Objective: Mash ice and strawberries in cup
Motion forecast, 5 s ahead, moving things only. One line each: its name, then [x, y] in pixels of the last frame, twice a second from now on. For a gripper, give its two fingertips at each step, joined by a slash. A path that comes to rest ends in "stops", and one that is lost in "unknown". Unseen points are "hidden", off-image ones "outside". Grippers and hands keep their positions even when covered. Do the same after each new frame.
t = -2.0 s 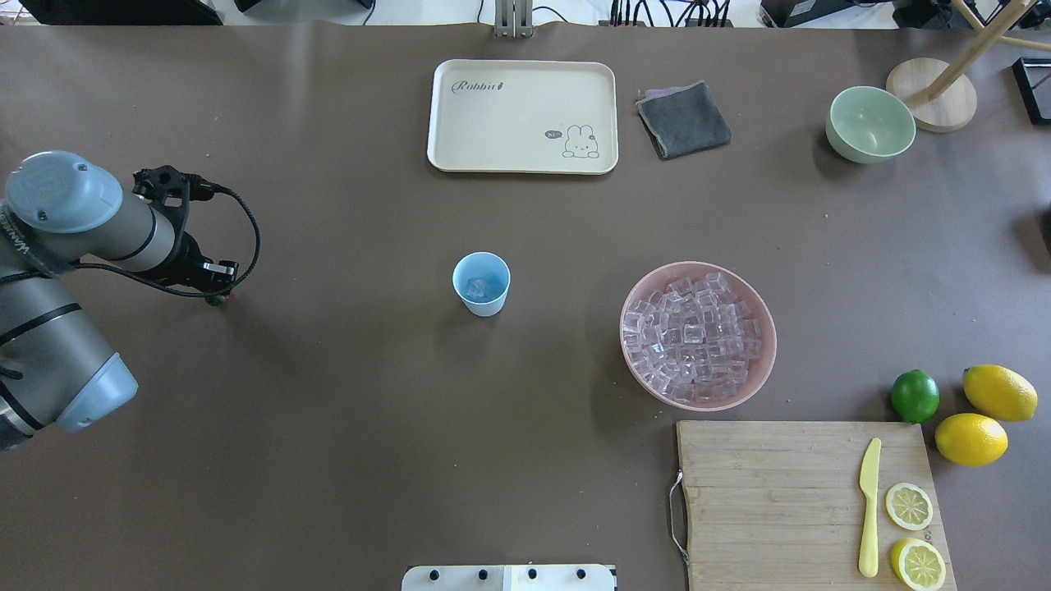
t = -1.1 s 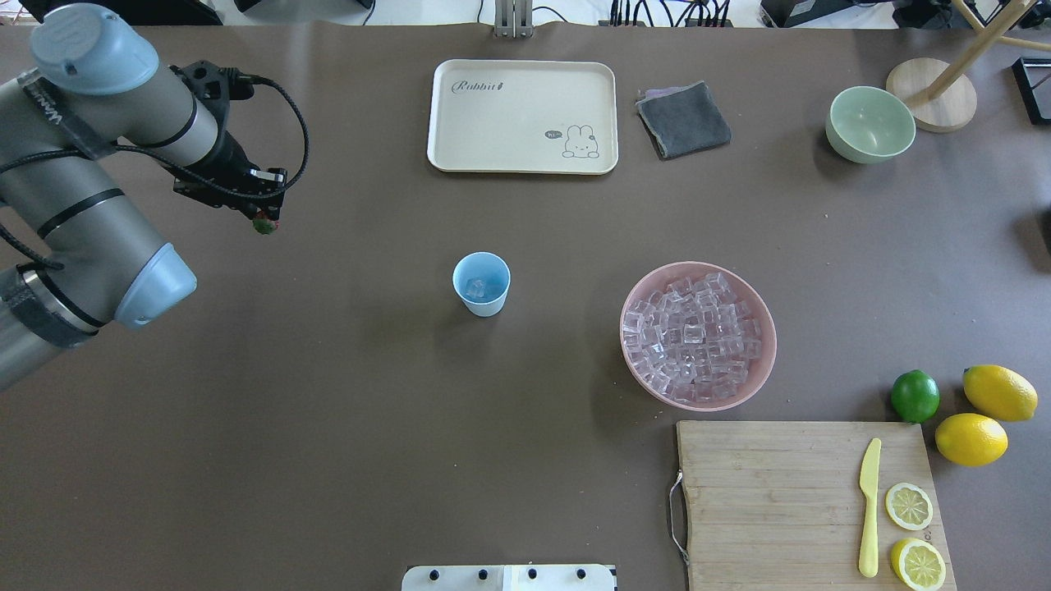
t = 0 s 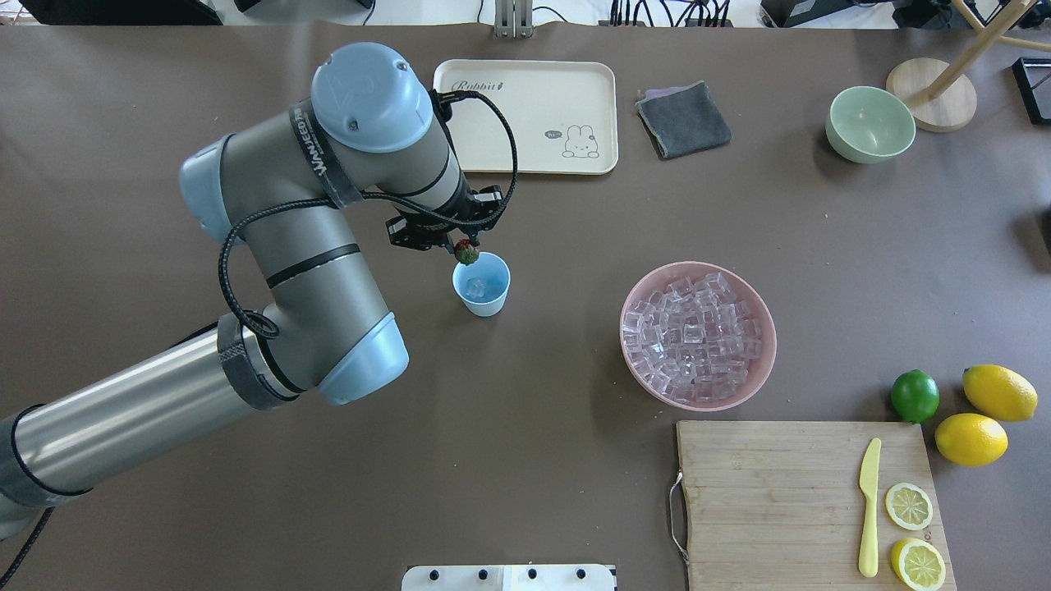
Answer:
red strawberry: [466, 251] [477, 272] [481, 285] stops
robot's left gripper: [454, 247]/[473, 241] [465, 270]/[486, 264] [419, 262]/[478, 245] [246, 237]/[311, 230] [60, 217]/[125, 215] outside outside outside outside outside outside

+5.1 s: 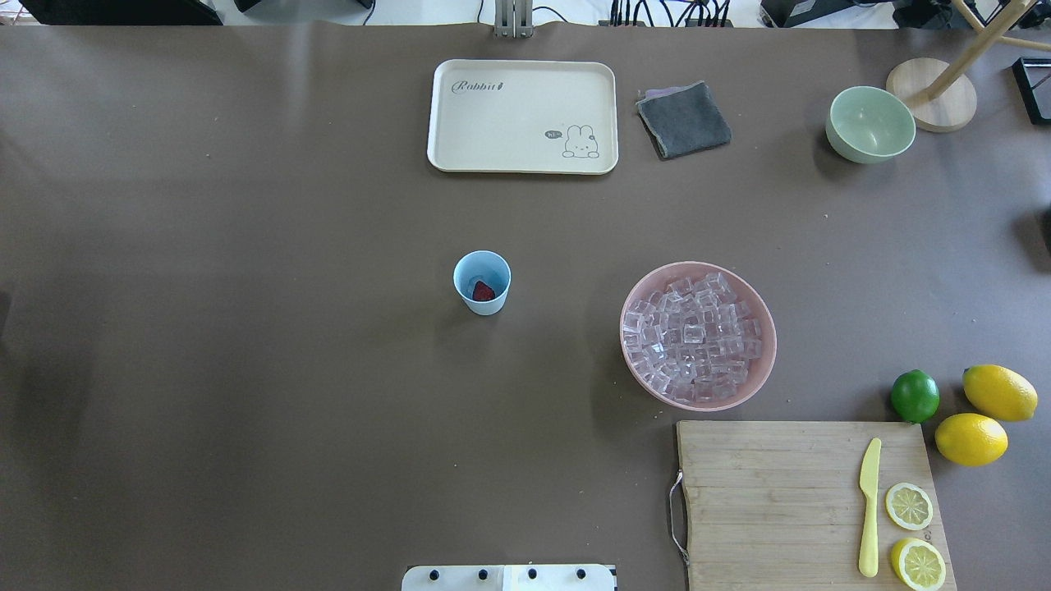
steel muddler with black tip: hidden [3, 258] [24, 219] [147, 137] [291, 112] [408, 135] [435, 157] [463, 179] [476, 184] [478, 188] [480, 204]
robot's left gripper: outside outside [10, 218]/[24, 221] [147, 94]/[160, 92] [337, 96]/[352, 95] [412, 120]/[429, 122] [465, 158]/[483, 167] [475, 169]/[490, 180] [474, 168]/[488, 179] [476, 165]/[489, 175] [483, 191]/[497, 201]

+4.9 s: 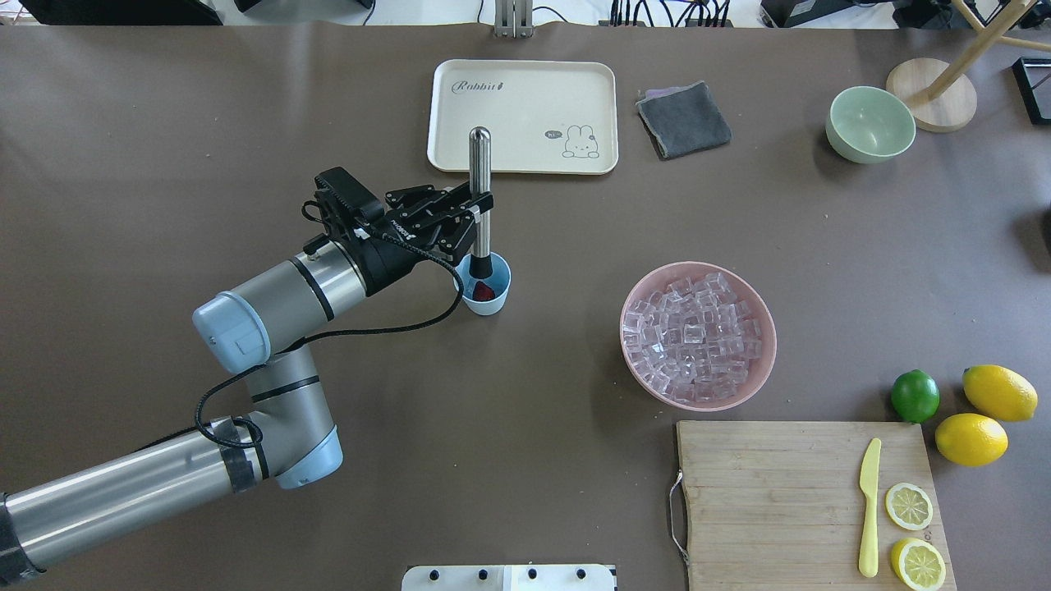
steel muddler with black tip: [479, 204] [480, 206] [481, 208] [469, 186] [452, 154] [309, 147] [138, 223] [38, 274] hidden hidden hidden
robot's left gripper: [479, 185]/[493, 195] [489, 177]/[502, 188] [481, 178]/[494, 188] [482, 194]/[495, 204] [442, 134]/[455, 141] [299, 127]/[312, 127] [120, 182]/[132, 177] outside/[13, 299] outside outside outside

